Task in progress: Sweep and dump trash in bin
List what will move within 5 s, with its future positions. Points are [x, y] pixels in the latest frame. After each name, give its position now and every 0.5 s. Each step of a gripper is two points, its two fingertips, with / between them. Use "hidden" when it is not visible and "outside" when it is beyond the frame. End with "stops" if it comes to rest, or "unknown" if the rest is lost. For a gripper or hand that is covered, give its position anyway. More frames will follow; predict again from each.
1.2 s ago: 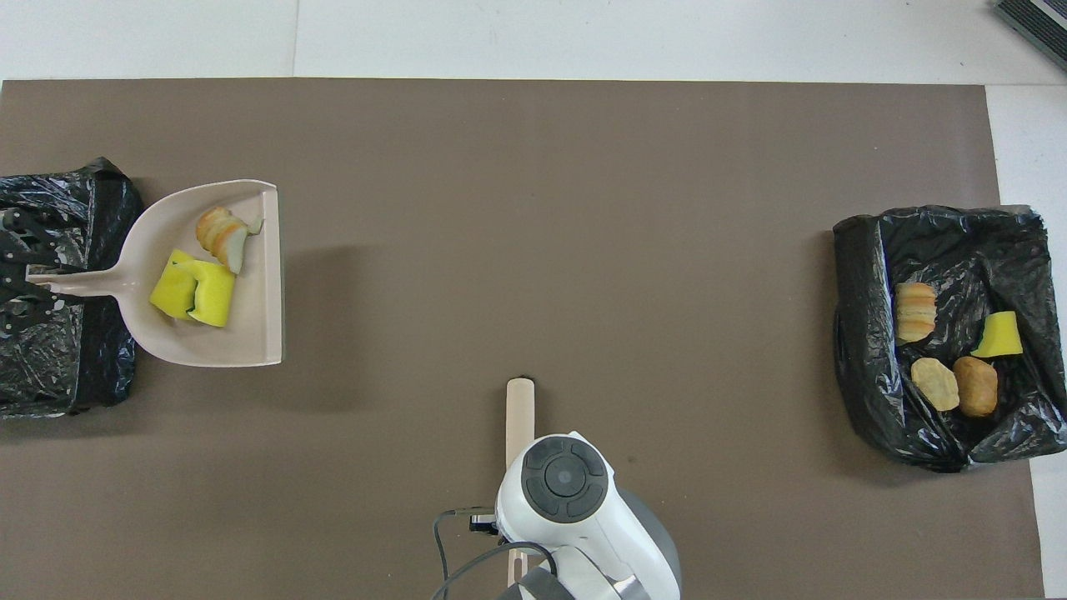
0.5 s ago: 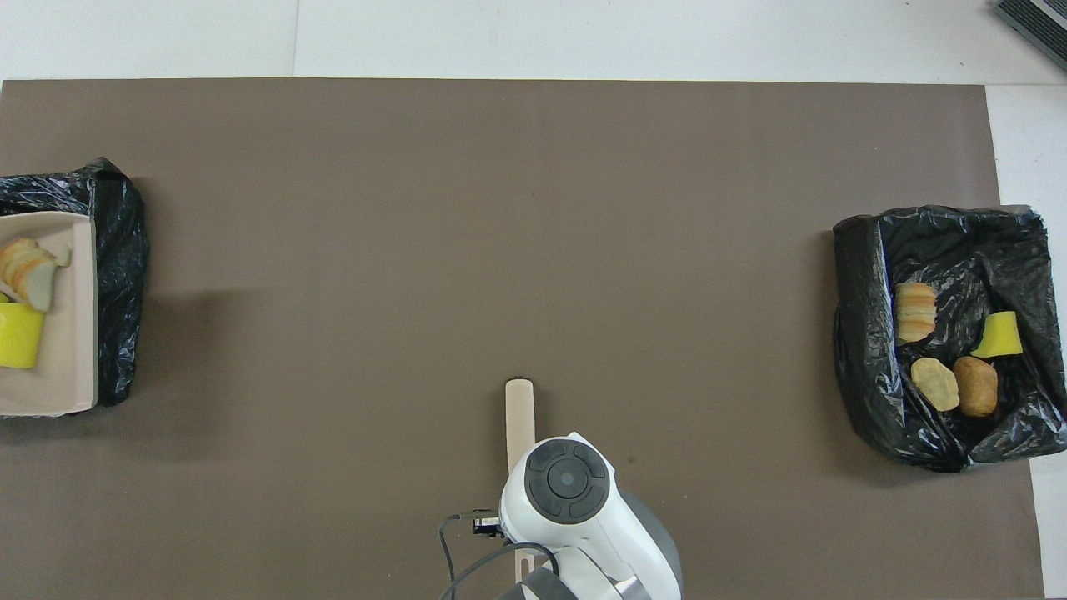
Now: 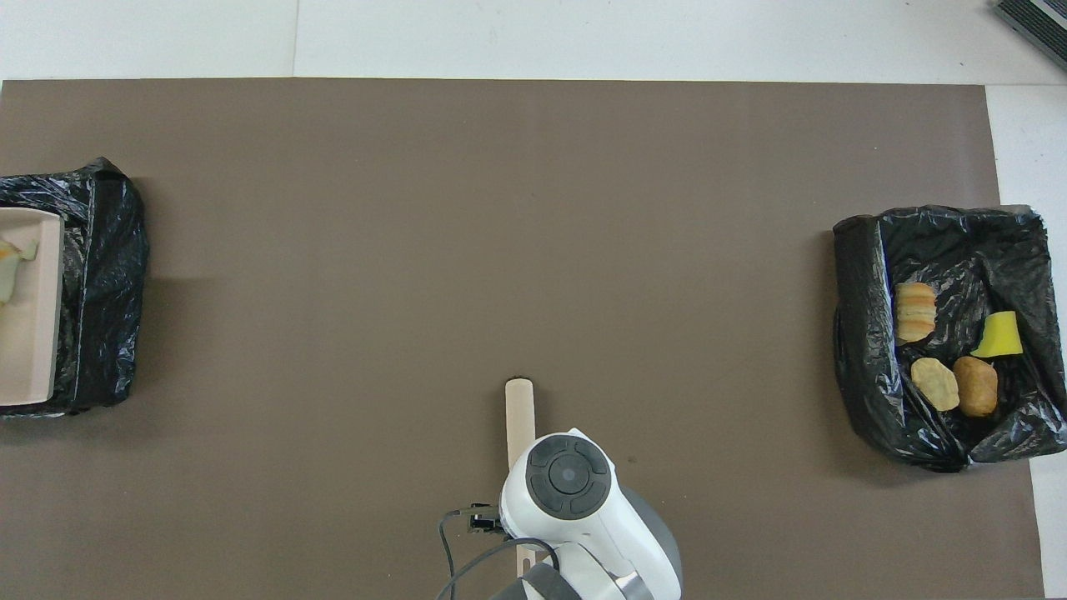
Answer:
beige dustpan: [0, 307] [0, 302] hidden hidden hidden hidden [77, 270] [161, 251] [286, 230] [411, 226] [488, 236]
yellow sponge scrap: hidden hidden hidden [3, 340] [3, 340] [3, 347] [2, 363] stops
robot's left gripper: outside outside outside outside outside outside outside [42, 313]/[28, 292] [224, 316]/[203, 303] [399, 308]/[377, 302] [487, 318]/[466, 314]
robot's right gripper: [570, 480]/[506, 480] [658, 363]/[594, 357] [793, 290]/[724, 279] [896, 267]/[817, 254] [1032, 285]/[942, 261] outside/[1033, 275] outside/[1040, 300] outside/[1029, 306] outside/[1017, 305] stops

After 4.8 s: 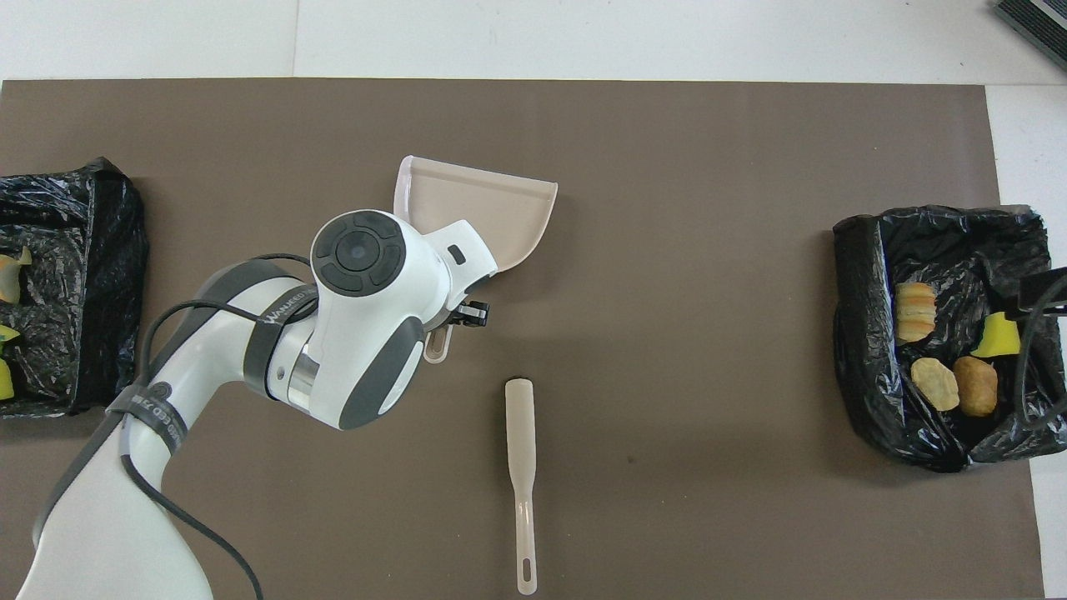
beige dustpan: [470, 232] [506, 241] [511, 252] stops
robot's left gripper: [456, 314]/[435, 310] [502, 324]/[481, 322] [516, 330]/[495, 329] [519, 329]/[498, 328] [517, 332]/[496, 331] [512, 319]/[448, 320] [443, 283]/[371, 290] [320, 255]/[243, 260] [192, 258]/[114, 253] [135, 277]/[52, 266] [124, 307]/[37, 294]
robot's right gripper: outside/[1014, 307] outside/[1012, 307] outside/[1010, 307] outside/[1010, 307] outside/[1003, 306] [1057, 307]/[960, 308] [1056, 311]/[961, 310] stops

